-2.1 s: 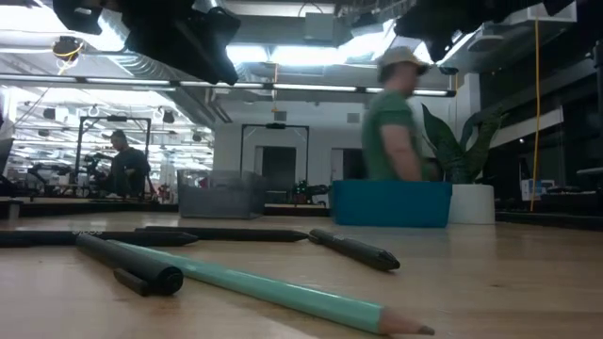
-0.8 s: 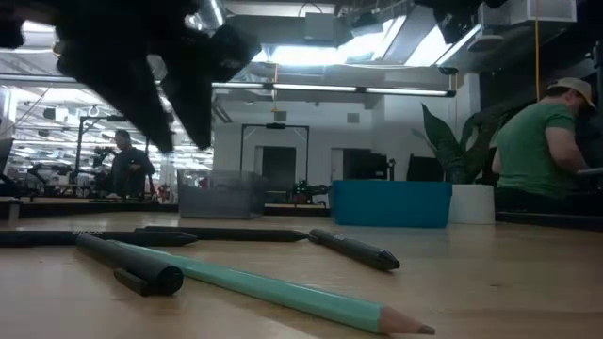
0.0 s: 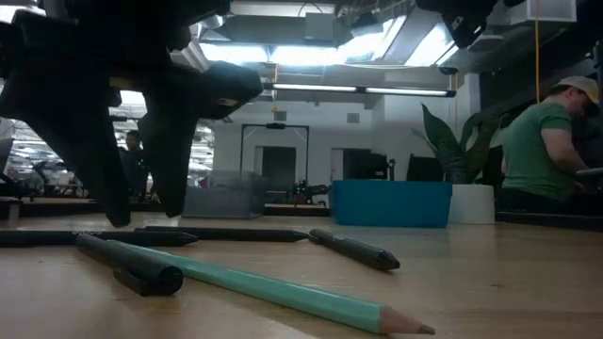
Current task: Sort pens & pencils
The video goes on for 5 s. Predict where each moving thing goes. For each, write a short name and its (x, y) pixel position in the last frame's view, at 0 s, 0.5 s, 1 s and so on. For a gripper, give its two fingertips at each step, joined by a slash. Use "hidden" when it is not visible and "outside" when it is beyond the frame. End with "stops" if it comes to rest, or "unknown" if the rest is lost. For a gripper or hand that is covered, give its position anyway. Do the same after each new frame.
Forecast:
mint green pencil: (273, 291) (271, 293) (271, 293) (271, 293) (271, 293) (271, 293) (271, 293) (272, 292) (258, 288) (254, 233) (259, 124)
black pen with clip: (131, 264) (131, 264) (131, 264) (130, 264) (110, 263) (100, 263) stops
robot's left gripper: (173, 205)/(133, 211) (155, 249)/(111, 259) (169, 210)/(127, 217) (190, 212)/(154, 219) (171, 249)/(131, 258) (159, 257)/(116, 263) (152, 260)/(123, 263) (139, 261)/(134, 262) (140, 257)/(137, 257) (145, 216)/(142, 216) (202, 138)/(200, 138)

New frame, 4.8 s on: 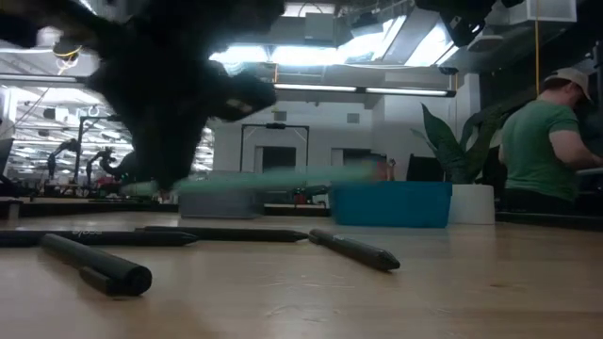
mint green pencil: (259, 180) (259, 41) (309, 9) (314, 24) (322, 16) (331, 8) (346, 8) (346, 8) (346, 8) (345, 9) (343, 13)
robot's left gripper: (174, 181)/(172, 181) (235, 60)/(233, 59) (285, 6)/(284, 6) (312, 26)/(311, 25) (331, 5)/(331, 4) outside (348, 8)/(348, 7) (344, 6)/(343, 5) (344, 6)/(343, 6) (341, 11)/(341, 11) (340, 17)/(339, 16)
robot's right gripper: outside/(417, 3) outside/(419, 3) outside (437, 11)/(435, 16) outside/(455, 1) (440, 8)/(437, 11) (396, 6)/(396, 8) outside outside outside outside

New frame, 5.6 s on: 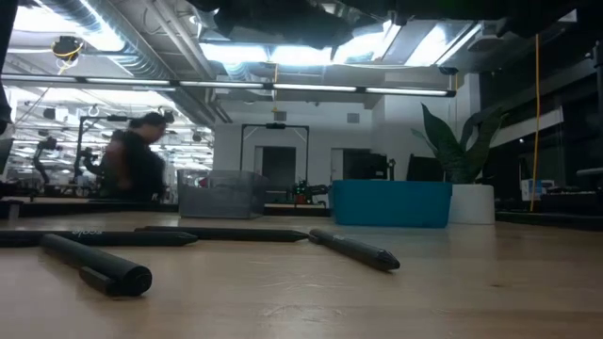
mint green pencil: (341, 17) (353, 25) (365, 33) (374, 52) (378, 88) (382, 125) (384, 145) (387, 152) (387, 168) (387, 183) (383, 191)
robot's left gripper: (347, 27)/(343, 24) (324, 56)/(321, 53) (279, 56)/(273, 52) (253, 47)/(247, 44) (222, 66)/(217, 63) (221, 68)/(216, 65) (219, 73)/(214, 70) (219, 75)/(213, 72) (218, 75)/(213, 72) (217, 78)/(212, 75) (215, 81)/(210, 78)
robot's right gripper: outside (339, 6)/(340, 6) (355, 24)/(356, 24) (364, 46)/(365, 47) (378, 68)/(379, 69) (369, 111)/(370, 111) (366, 141)/(367, 142) (378, 158)/(379, 159) (381, 177)/(382, 178) (385, 200)/(386, 200) (379, 198)/(381, 198)

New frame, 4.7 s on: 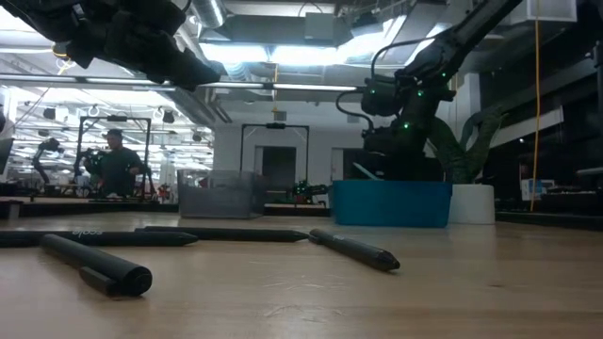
robot's left gripper: (217, 78)/(212, 75) (215, 81)/(209, 78) (215, 81)/(209, 78) (220, 69)/(215, 66) (212, 54)/(206, 50) (181, 1)/outside outside outside (149, 58)/(135, 54) (157, 131)/(145, 129) (187, 157)/(176, 156)
robot's right gripper: (383, 200)/(385, 200) (377, 197)/(379, 198) (372, 195)/(377, 197) (353, 170)/(359, 173) (342, 148)/(346, 152) (331, 97)/(334, 101) (333, 39)/(336, 42) (352, 38)/(353, 42) (382, 53)/(382, 57) (383, 58)/(383, 63) (384, 61)/(384, 66)

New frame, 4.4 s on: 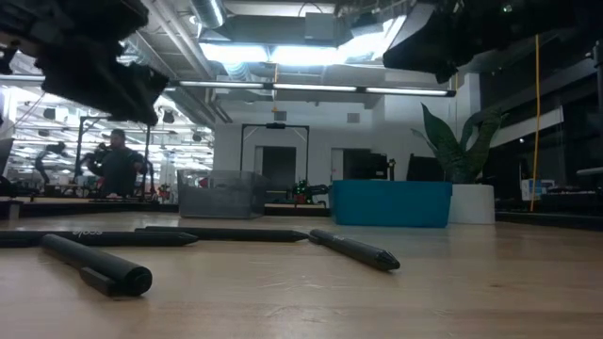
black pen: (223, 234) (223, 234) (223, 234) (223, 234) (221, 234) (215, 234) (218, 234) (219, 218) (217, 133) (215, 65) (205, 59)
robot's left gripper: (155, 121)/(142, 119) (179, 155)/(168, 154) (204, 193)/(193, 195) (217, 203)/(205, 204) (215, 222)/(204, 223) (203, 242)/(191, 243) (192, 247)/(190, 248) (192, 240)/(191, 240) (200, 159)/(199, 159) (210, 70)/(210, 70) (203, 65)/(203, 65)
robot's right gripper: (383, 58)/(383, 63) (384, 61)/(384, 66) (388, 73)/(387, 77) (390, 76)/(389, 80) (391, 76)/(390, 80) (391, 77)/(390, 81) (392, 79)/(391, 83) (392, 79)/(391, 83) (394, 84)/(393, 88) stops

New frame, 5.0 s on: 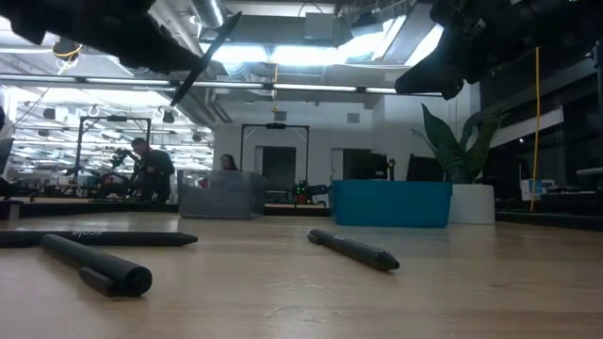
black pen: (205, 59) (215, 75) (222, 96) (223, 123) (221, 137) (221, 156) (220, 178) (213, 195) (215, 207) stops
robot's left gripper: (203, 65)/(203, 65) (212, 77)/(212, 77) (224, 93)/(224, 93) (224, 120)/(225, 120) (220, 134)/(220, 134) (226, 158)/(226, 158) (220, 178)/(221, 178) (215, 181)/(215, 181) (215, 181)/(218, 180) (241, 136)/(242, 134) (215, 63)/(210, 59)

